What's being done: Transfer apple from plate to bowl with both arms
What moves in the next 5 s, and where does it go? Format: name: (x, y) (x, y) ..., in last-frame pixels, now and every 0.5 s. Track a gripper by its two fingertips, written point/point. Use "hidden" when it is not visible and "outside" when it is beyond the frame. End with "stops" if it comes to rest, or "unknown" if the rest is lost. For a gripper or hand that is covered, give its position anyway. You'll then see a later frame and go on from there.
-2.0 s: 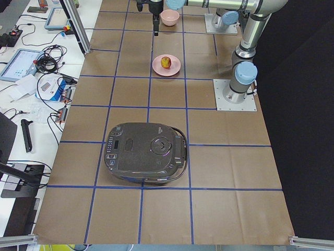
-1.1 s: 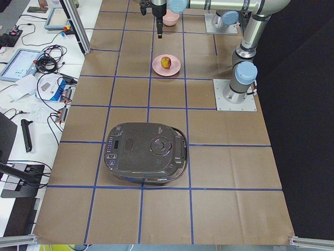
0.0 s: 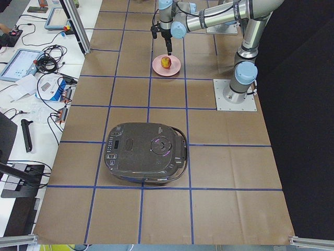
red-yellow apple: (166, 63) (166, 63) (166, 63) (166, 63) (166, 62) (164, 58) (163, 54) (165, 44) (165, 35) (165, 31) (166, 31)
pink bowl: (170, 18) (170, 18) (170, 18) (170, 18) (169, 19) (168, 24) (167, 29) (166, 32) (165, 36) stops
robot's left gripper: (169, 56)/(167, 47) (168, 60)/(167, 51) (167, 62)/(166, 54) (166, 65)/(166, 56) (167, 66)/(166, 57) (165, 63)/(165, 57) (164, 55)/(164, 48) (162, 43)/(161, 37) (166, 38)/(165, 32) (167, 34)/(165, 28) (168, 31)/(165, 26)
robot's right gripper: outside (163, 3)/outside (165, 13)/(165, 7) (169, 16)/(169, 11) (169, 14)/(169, 13) (165, 19)/(165, 18) (166, 26)/(166, 25) (167, 29)/(167, 28) (159, 21)/(161, 16) outside outside

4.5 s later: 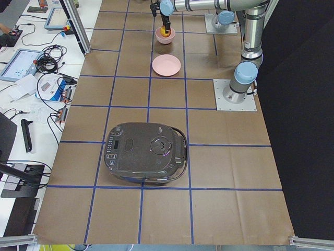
robot's left gripper: (167, 34)/(165, 28) (168, 31)/(165, 26) (170, 30)/(167, 24) (170, 32)/(167, 26) (170, 32)/(167, 24) (170, 29)/(167, 21) (169, 27)/(167, 18) (163, 28)/(163, 19) (160, 31)/(161, 21) stops

